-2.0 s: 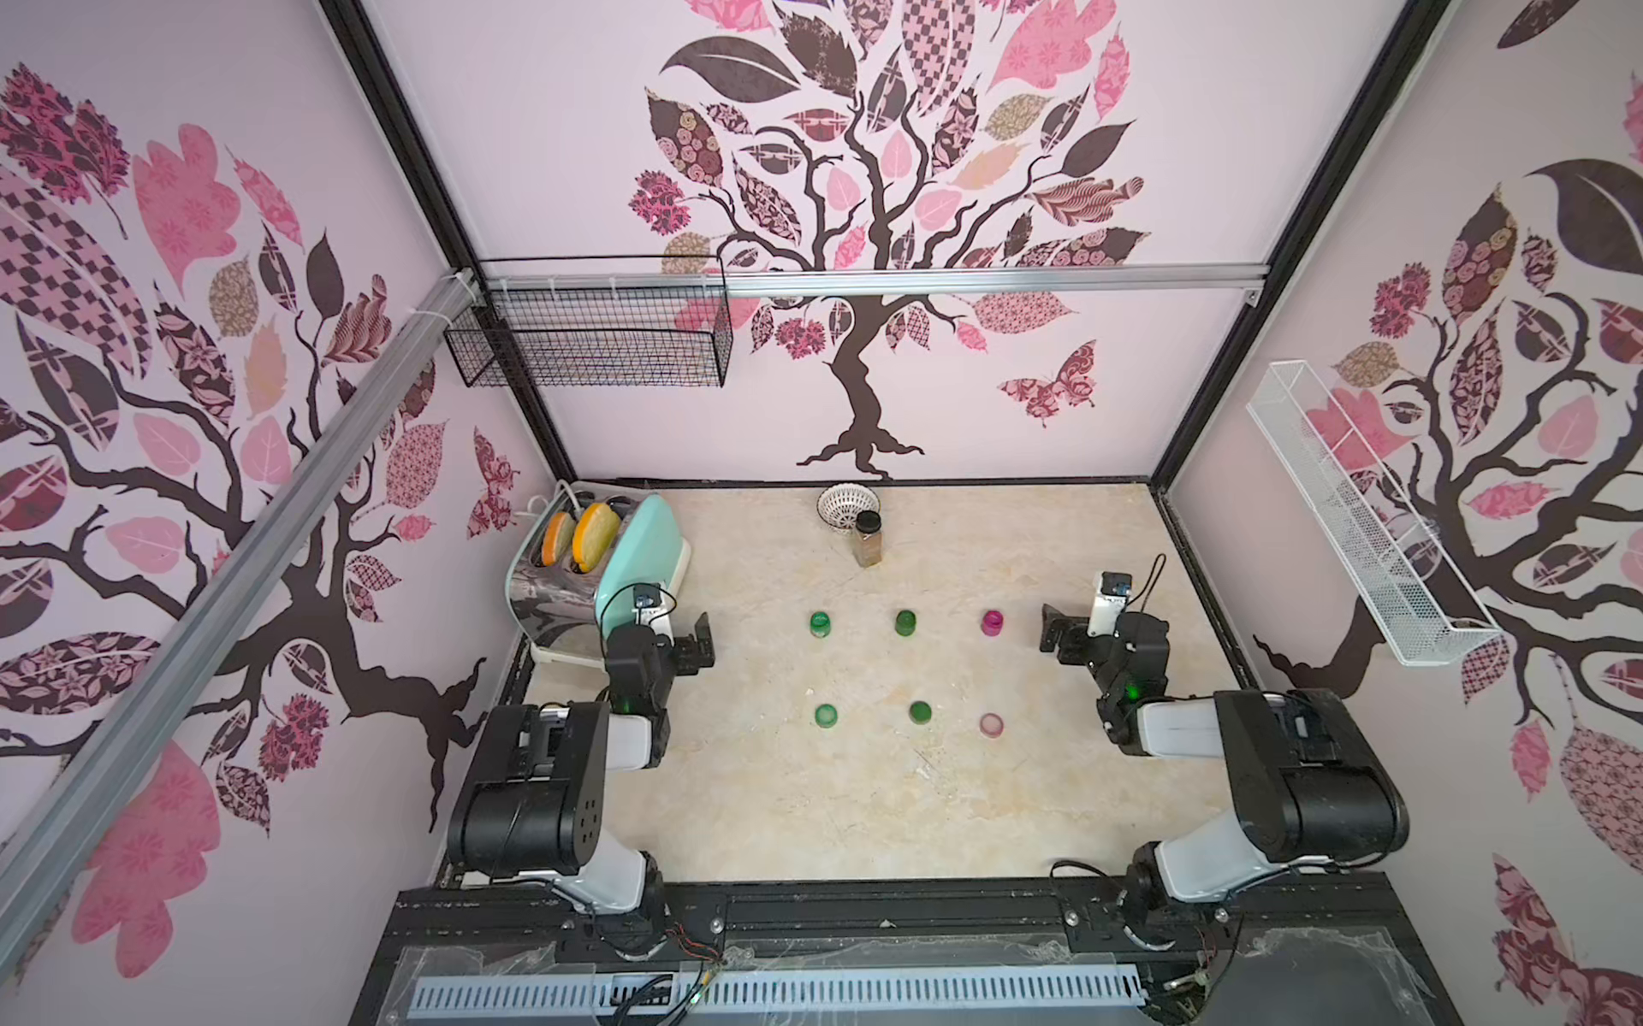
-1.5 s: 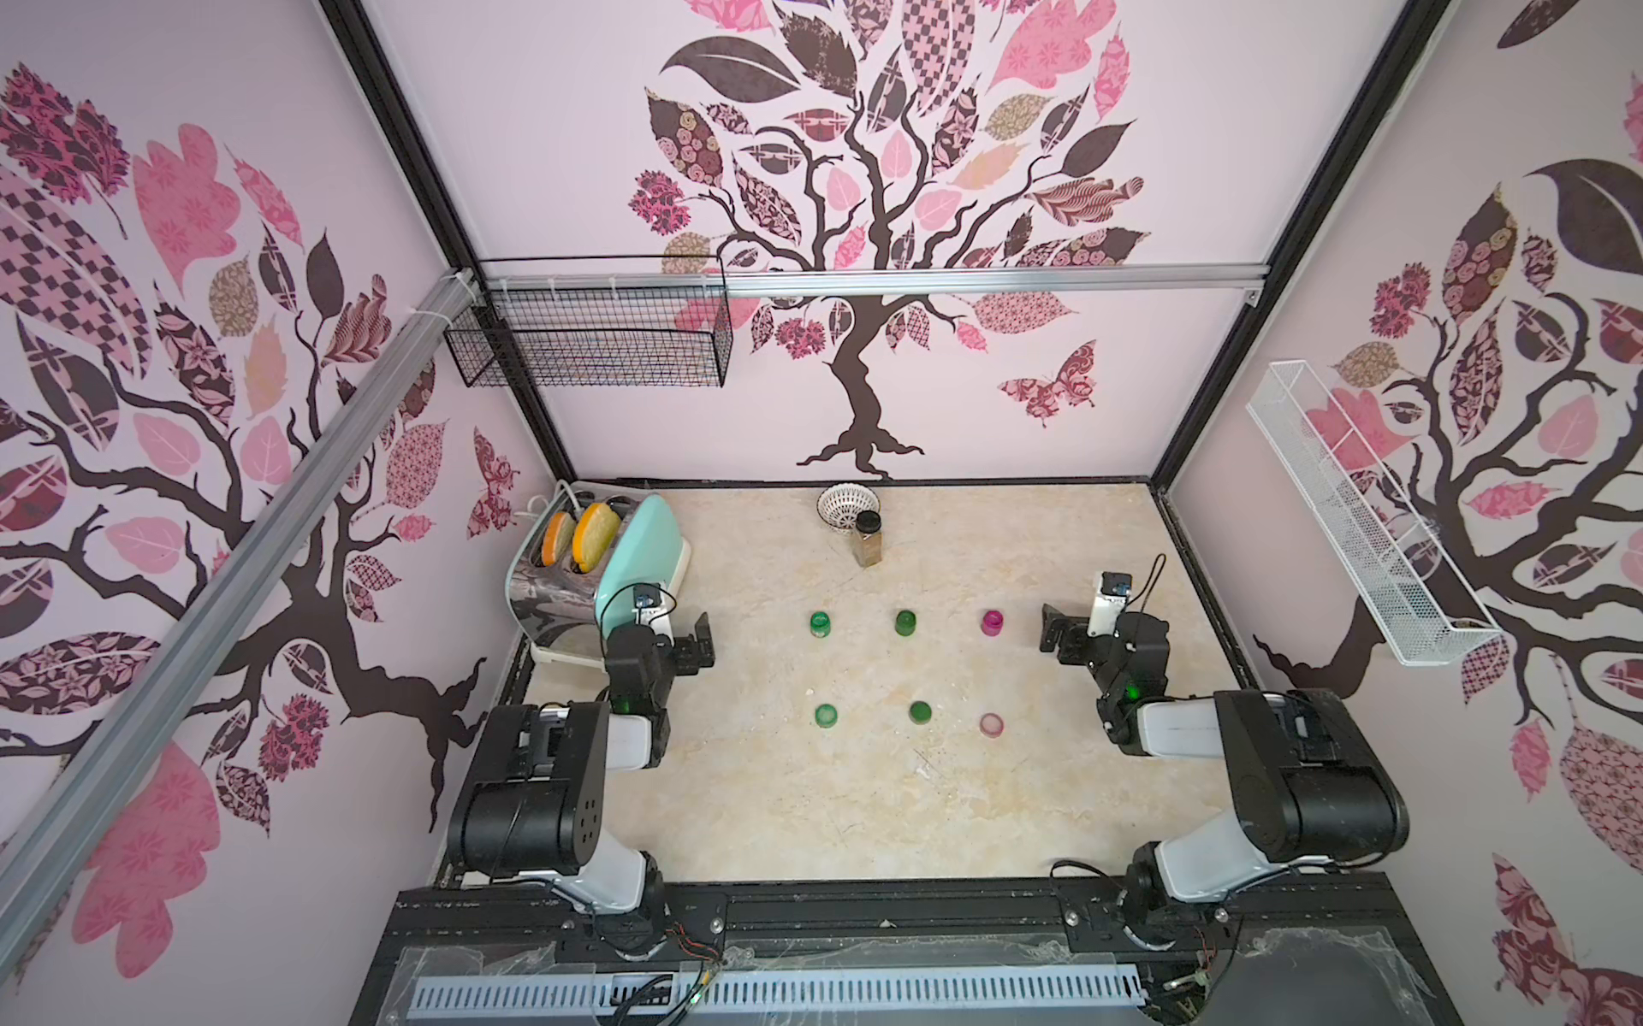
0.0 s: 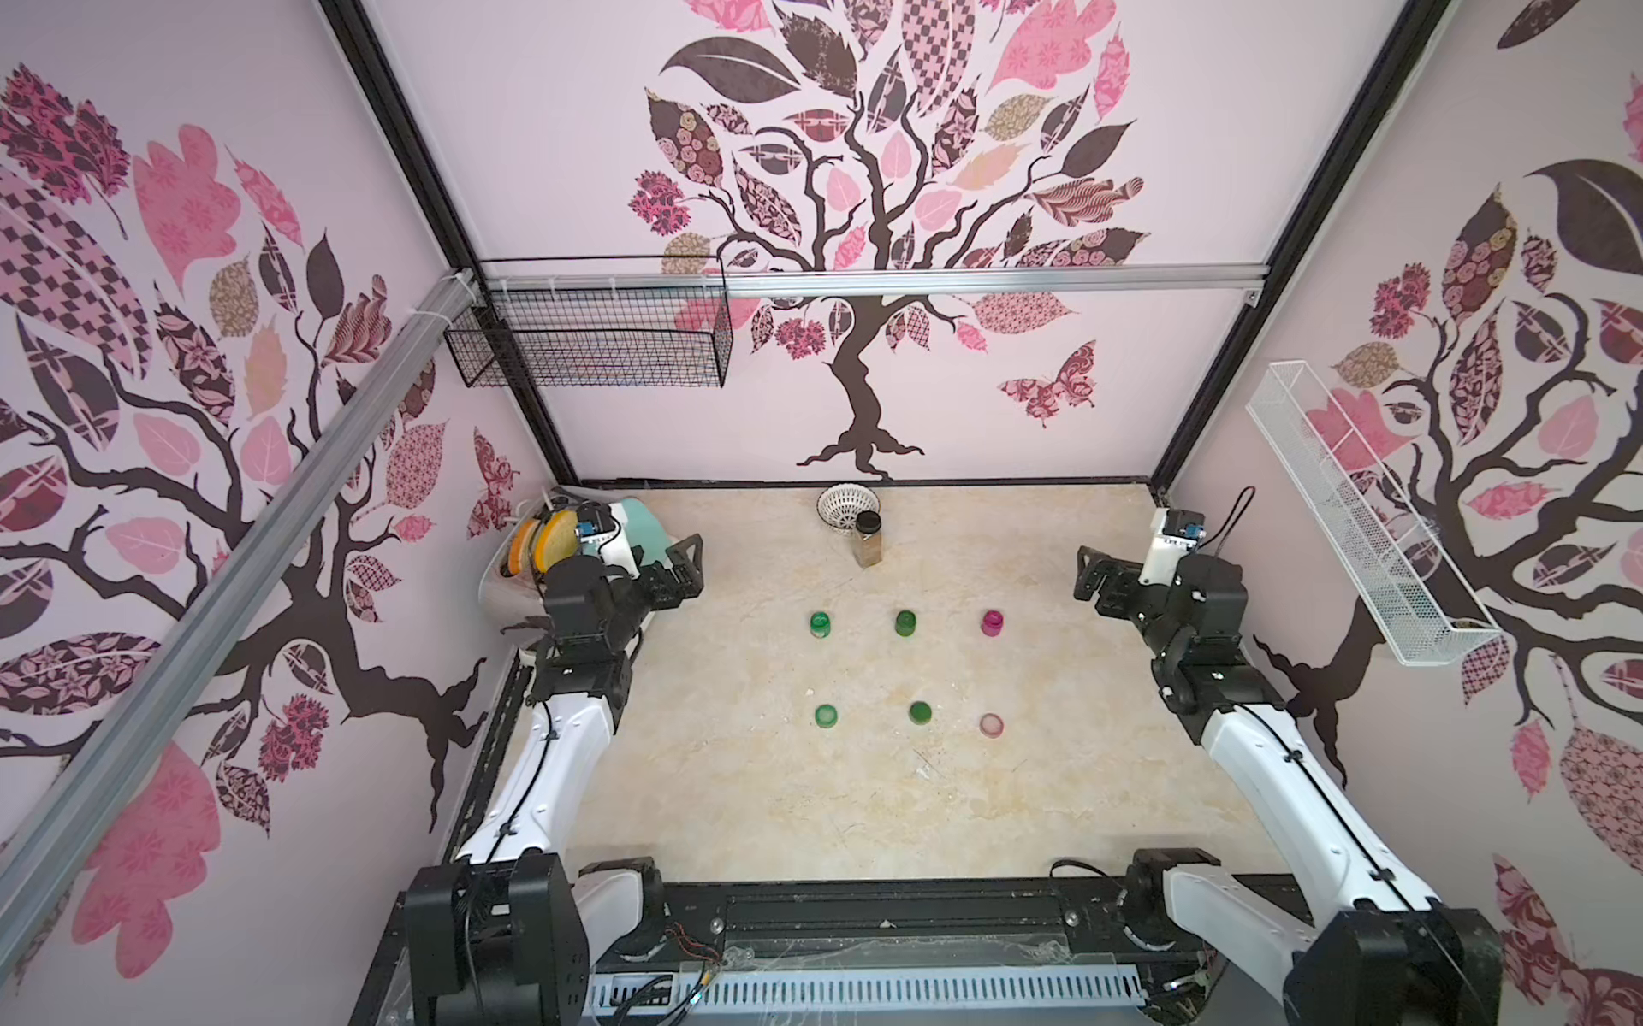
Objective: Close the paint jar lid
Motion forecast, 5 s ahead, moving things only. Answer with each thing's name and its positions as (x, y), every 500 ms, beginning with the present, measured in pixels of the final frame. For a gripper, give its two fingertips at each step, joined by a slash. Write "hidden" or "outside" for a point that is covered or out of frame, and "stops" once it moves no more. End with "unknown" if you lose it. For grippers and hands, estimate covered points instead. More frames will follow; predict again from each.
robot's left gripper: (640, 547)/(696, 537) (680, 550)/(725, 541) (700, 583)/(757, 593) (695, 598)/(754, 608) (691, 597)/(751, 607) (692, 598)/(752, 607) (692, 598)/(752, 607) (692, 598)/(752, 606) (704, 593)/(760, 606) (797, 613)/(848, 658) (835, 608)/(873, 660)
robot's right gripper: (1082, 550)/(1145, 561) (990, 576)/(1040, 569) (920, 599)/(972, 581) (843, 608)/(889, 586) (817, 623)/(851, 604) (806, 624)/(834, 610) (810, 628)/(829, 619) (813, 627)/(828, 620) (841, 581)/(857, 575) (898, 592)/(915, 586) (896, 622)/(912, 616)

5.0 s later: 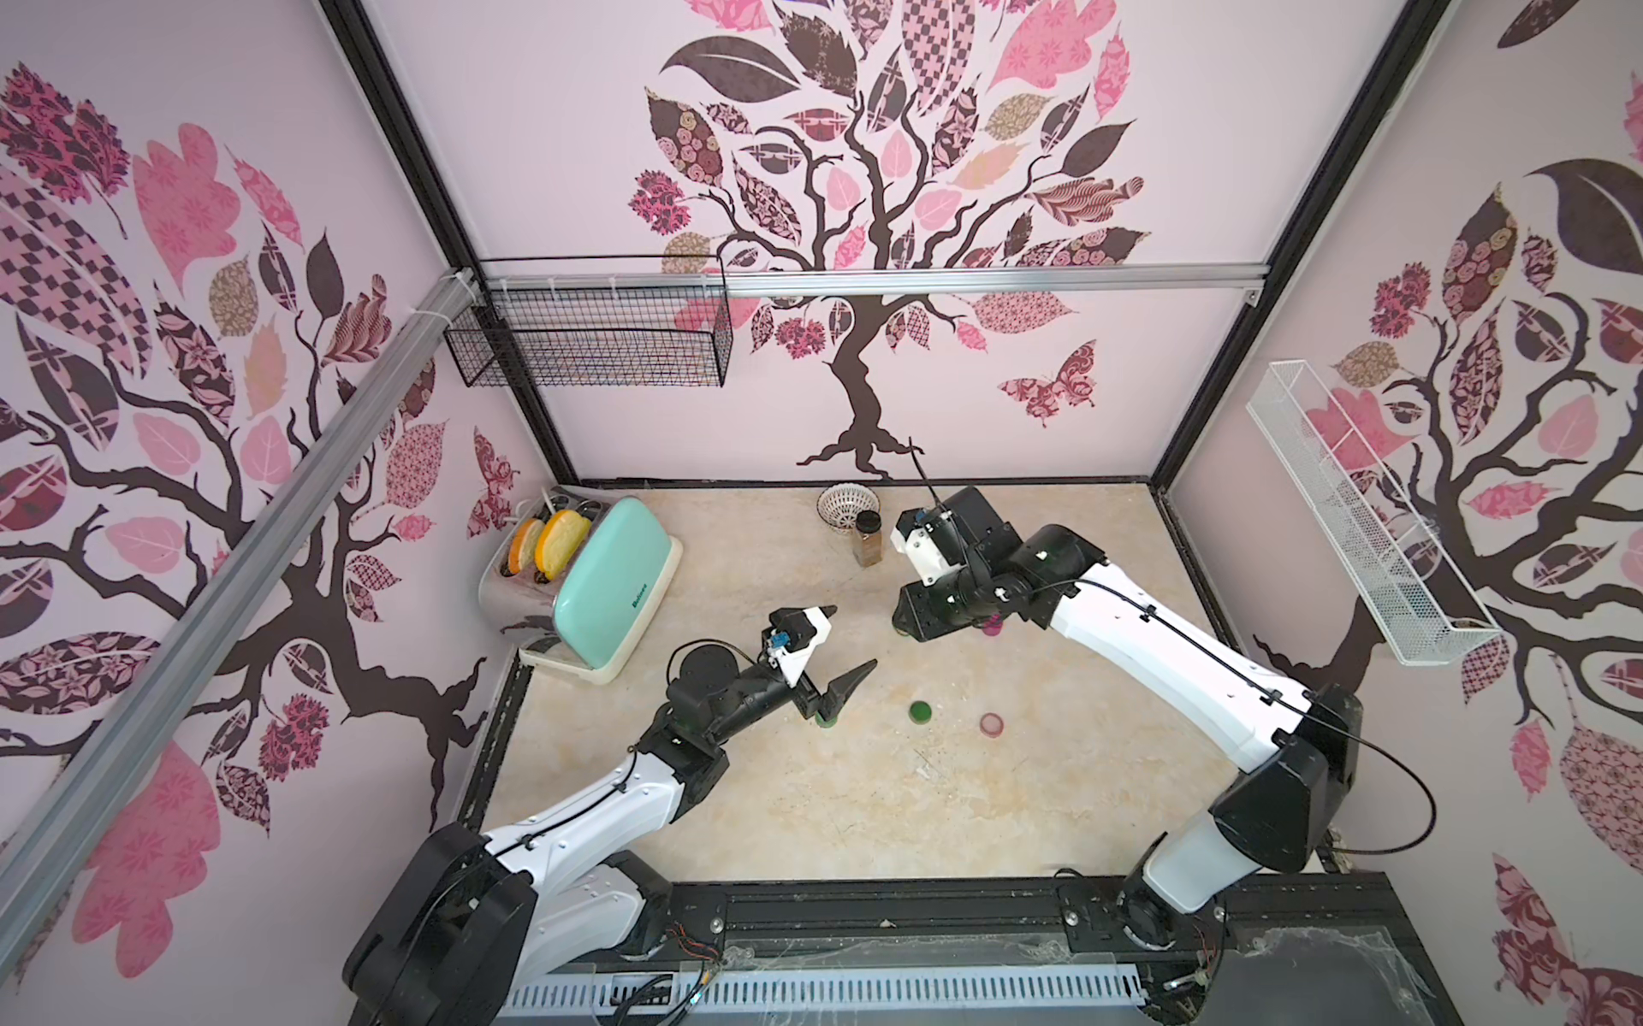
robot's left gripper: (835, 608)/(873, 660) (853, 616)/(882, 659) (860, 615)/(886, 654) (865, 616)/(888, 649) (868, 618)/(888, 647) (869, 623)/(886, 648) (871, 626)/(884, 646) (862, 618)/(876, 638) (813, 598)/(830, 613) (759, 574)/(778, 586) (756, 579)/(775, 592)
robot's right gripper: (896, 622)/(912, 616) (881, 630)/(897, 625) (874, 636)/(890, 631) (870, 635)/(886, 630) (866, 638)/(882, 634) (866, 638)/(882, 634) (865, 639)/(883, 634) (862, 618)/(922, 603) (896, 606)/(952, 599) (850, 674)/(905, 652) (826, 709)/(869, 686)

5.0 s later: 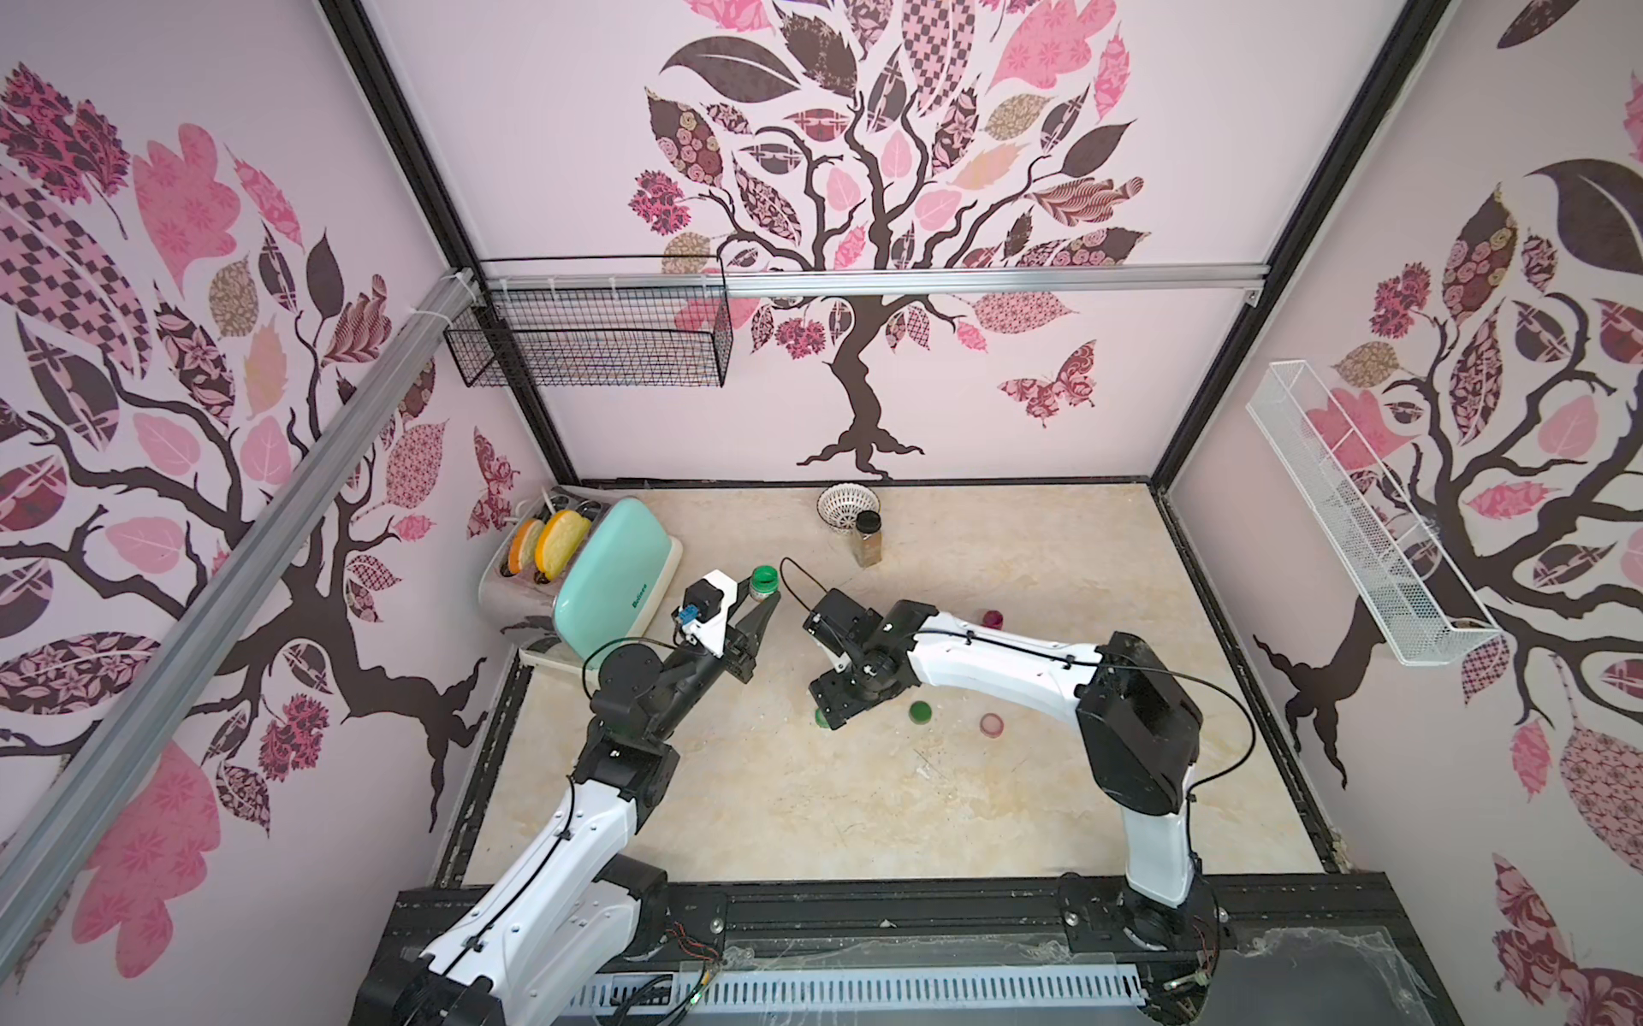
bright green paint jar: (765, 582) (760, 580) (760, 580) (760, 580) (760, 580) (768, 586) (799, 610) (836, 642) (843, 656) stops
translucent green jar lid: (827, 713) hidden hidden hidden hidden hidden hidden hidden hidden (855, 657) (853, 661)
robot's left gripper: (756, 579)/(775, 592) (751, 579)/(771, 592) (751, 579)/(771, 592) (751, 579)/(771, 592) (751, 579)/(771, 592) (756, 582)/(776, 596) (800, 610)/(816, 629) (832, 637)/(844, 659) (844, 647)/(854, 669) stops
robot's right gripper: (826, 709)/(869, 686) (821, 724)/(856, 704) (818, 722)/(846, 706) (820, 722)/(844, 708) (819, 718)/(838, 707) (828, 710)/(845, 700) (882, 630)/(900, 620) (867, 648)/(883, 637) (859, 658)/(874, 647) (848, 662)/(863, 651) (845, 668)/(861, 654)

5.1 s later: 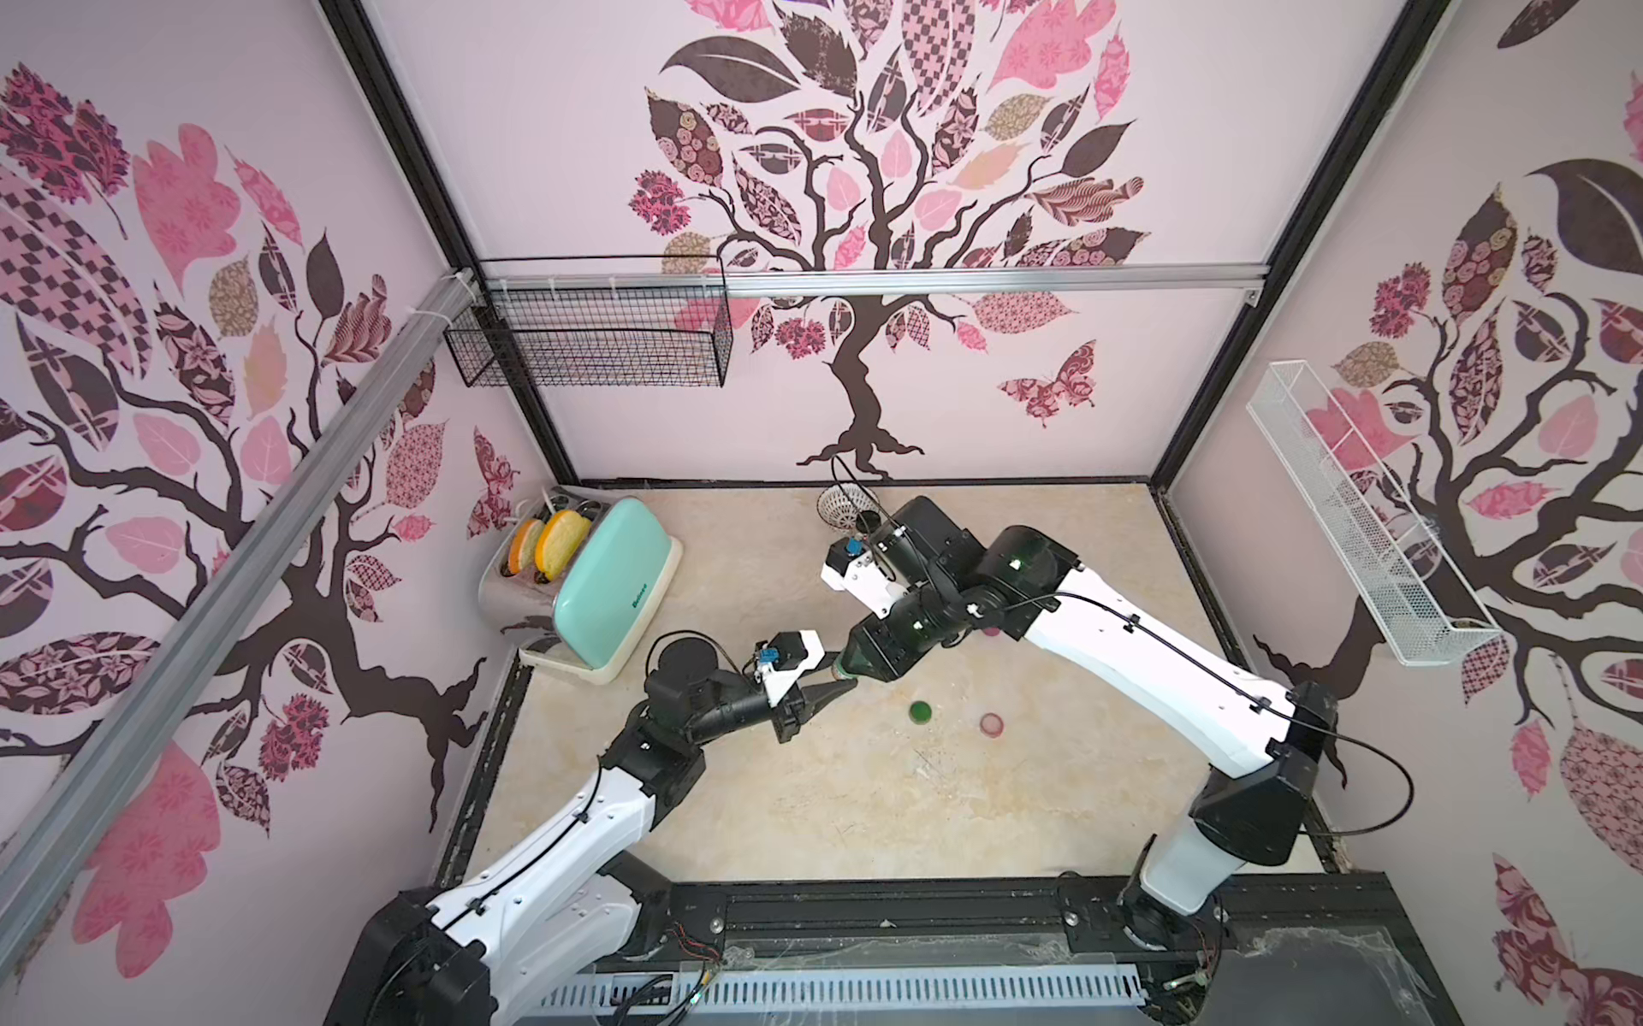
bright green paint jar: (845, 667) (843, 666) (846, 663) (852, 659) (863, 693) (865, 703) (865, 705) (864, 701) (854, 691) (844, 677) (843, 675)
translucent green jar lid: (852, 662) (847, 662) (849, 660) (857, 657) (868, 689) (870, 701) (870, 702) (867, 698) (860, 686) (851, 674) (848, 670)
robot's left gripper: (845, 656)/(854, 678) (842, 657)/(852, 679) (843, 648)/(853, 670) (849, 651)/(858, 674) (863, 685)/(865, 710) (864, 695)/(865, 720) (864, 696)/(865, 721) (861, 697)/(863, 721) (853, 682)/(858, 706) (845, 667)/(852, 691) (842, 664)/(850, 687)
robot's right gripper: (845, 668)/(861, 654) (841, 670)/(861, 657) (831, 659)/(869, 637) (876, 627)/(926, 584) (898, 711)/(906, 653) (877, 730)/(874, 679) (875, 721)/(873, 688) (872, 715)/(871, 691) (860, 700)/(865, 679) (846, 679)/(860, 667) (843, 671)/(861, 666)

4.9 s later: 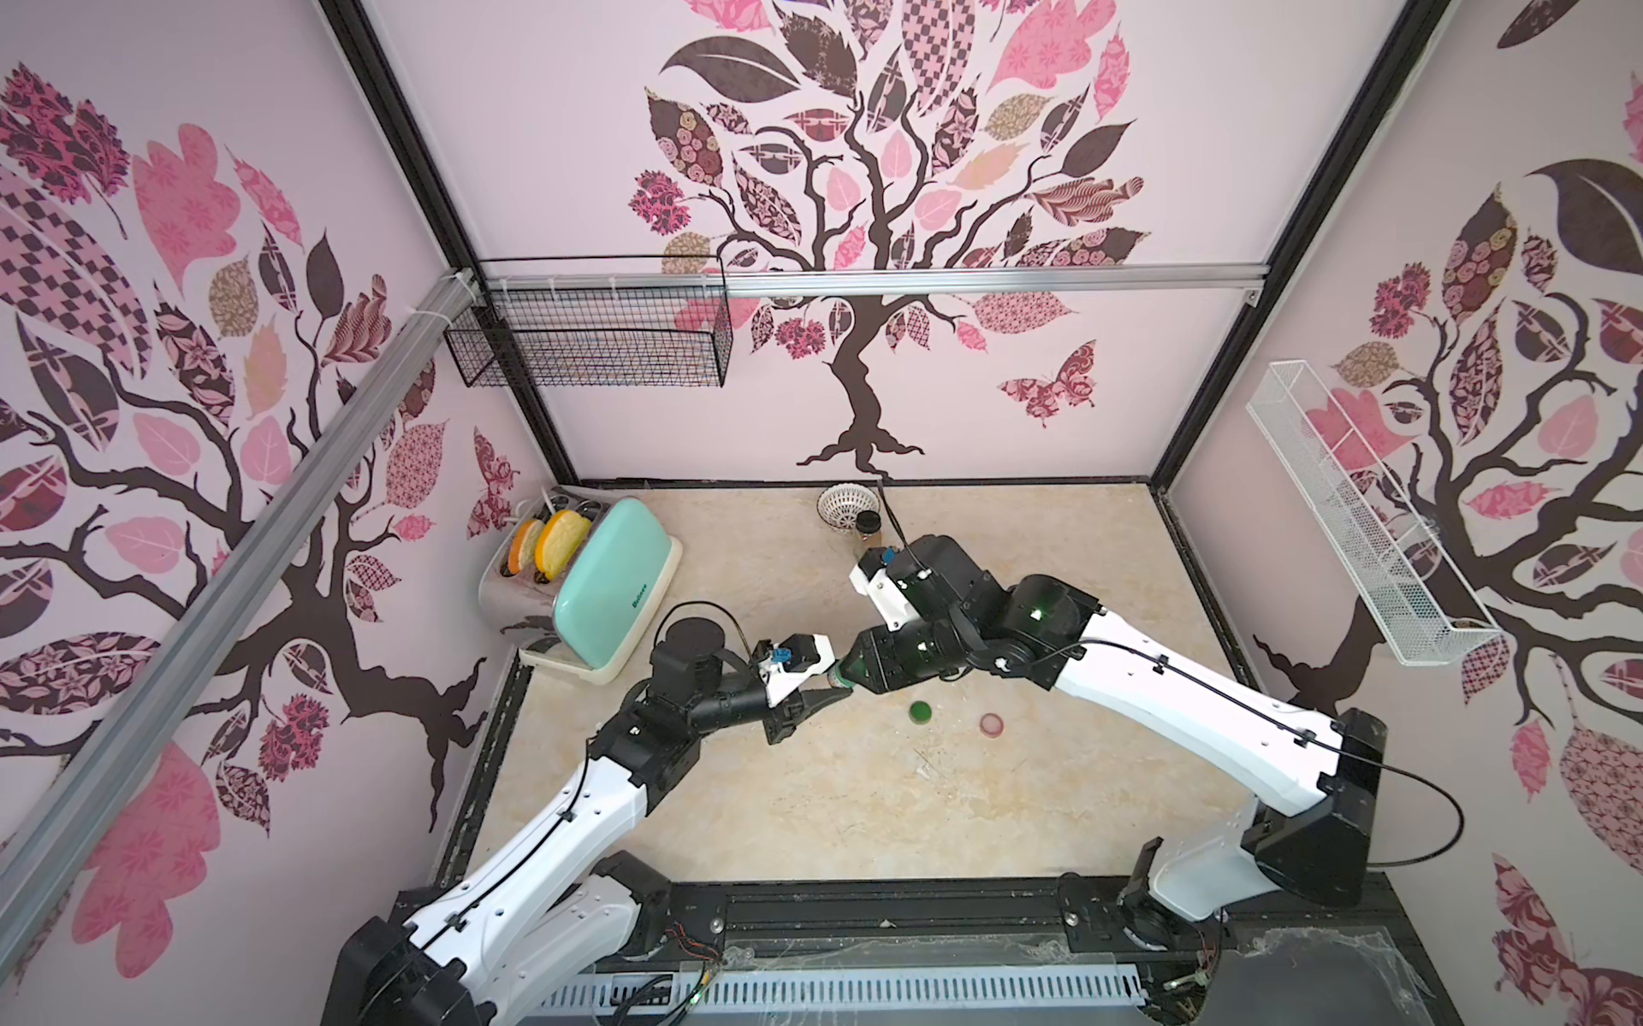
bright green paint jar: (842, 675) (847, 677) (860, 705) (863, 719) (858, 714) (852, 705) (845, 697) (838, 689) (839, 689) (849, 703) (860, 722)
translucent green jar lid: (847, 669) (852, 672) (865, 702) (868, 716) (863, 711) (857, 703) (850, 693) (843, 684) (844, 685) (854, 701) (865, 721)
robot's left gripper: (842, 664)/(850, 687) (849, 665)/(856, 689) (860, 696)/(861, 722) (862, 713)/(861, 738) (861, 709)/(860, 734) (853, 699)/(855, 724) (833, 675)/(840, 699) (828, 677)/(835, 701) (834, 676)/(841, 701) (848, 695)/(851, 720) (858, 718)/(857, 744)
robot's right gripper: (842, 672)/(860, 667) (862, 657)/(893, 641) (892, 725)/(905, 660) (876, 742)/(871, 691) (869, 731)/(866, 705) (858, 718)/(861, 696) (835, 679)/(851, 675) (828, 678)/(845, 686) (842, 653)/(879, 661) (877, 673)/(911, 620) (887, 754)/(879, 690)

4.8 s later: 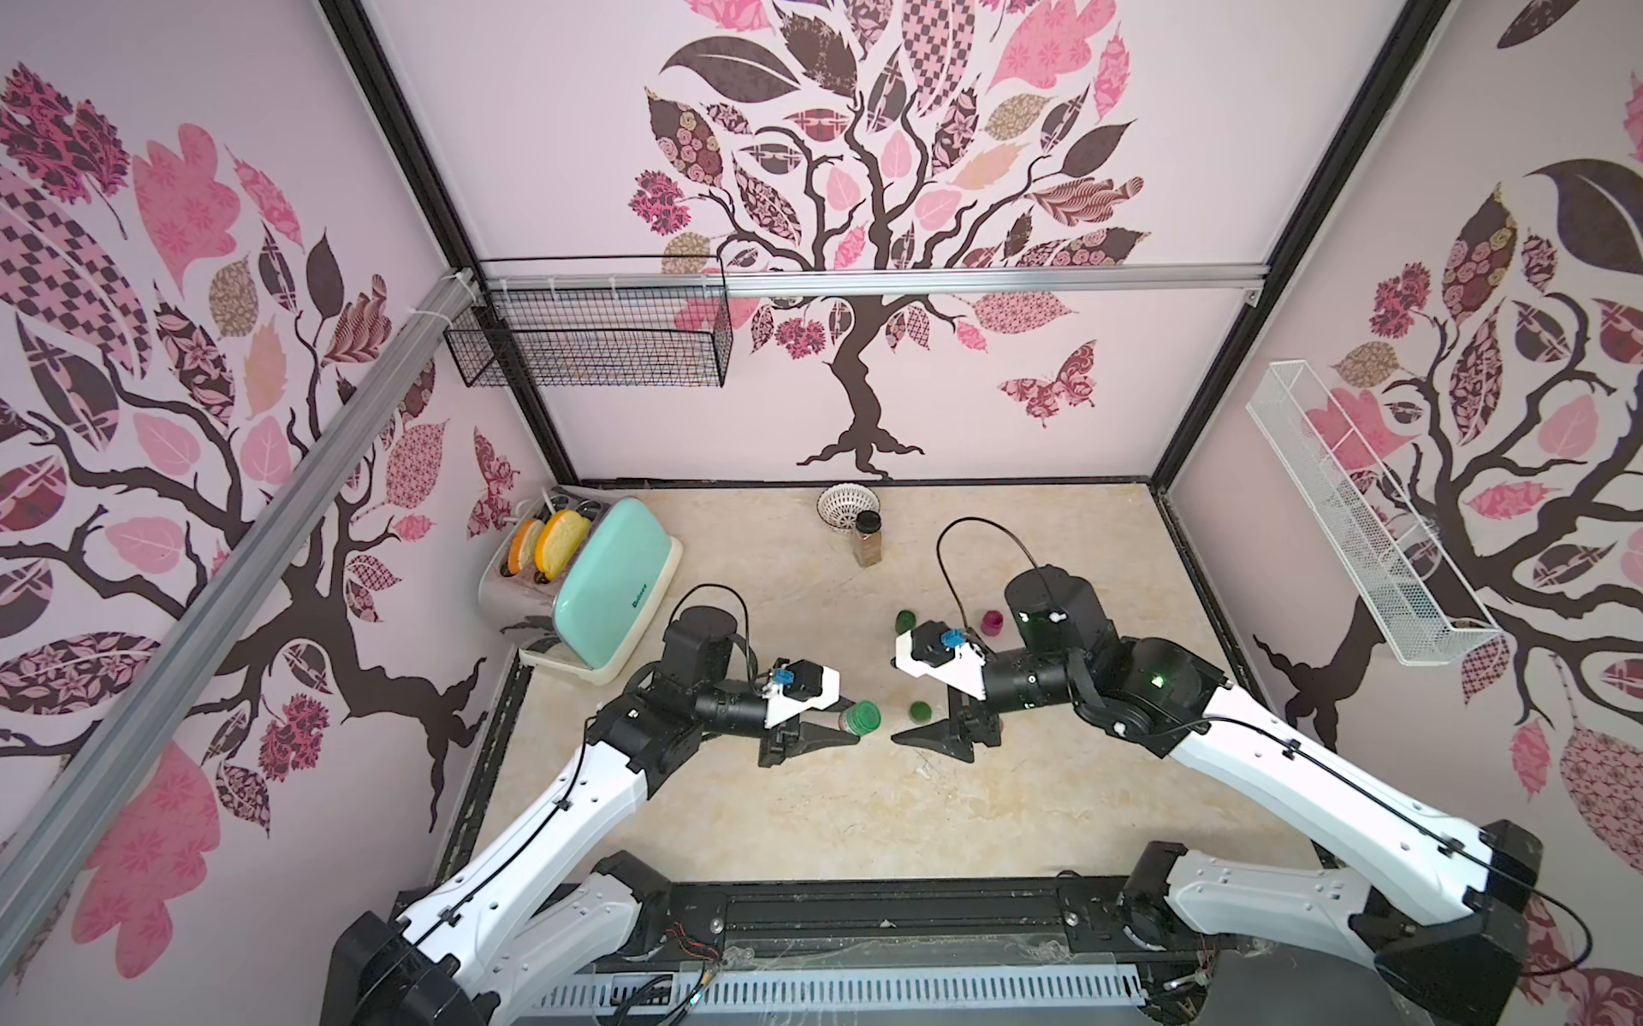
translucent green jar lid: (865, 718) (865, 726) (861, 720) (854, 705) (847, 690) (851, 698) stops
robot's left gripper: (858, 710)/(857, 736) (859, 720)/(857, 746) (858, 720)/(857, 746) (855, 713)/(855, 739) (837, 684)/(842, 708) (834, 681)/(840, 706) (842, 684)/(847, 710) (850, 706)/(852, 732) stops
robot's right gripper: (893, 739)/(892, 668) (876, 753)/(867, 701) (868, 744)/(863, 717) (862, 736)/(861, 711) (840, 693)/(855, 683) (836, 687)/(852, 683) (872, 660)/(913, 623) (882, 731)/(883, 658) (865, 751)/(859, 698) (862, 737)/(858, 705) (854, 722)/(858, 699)

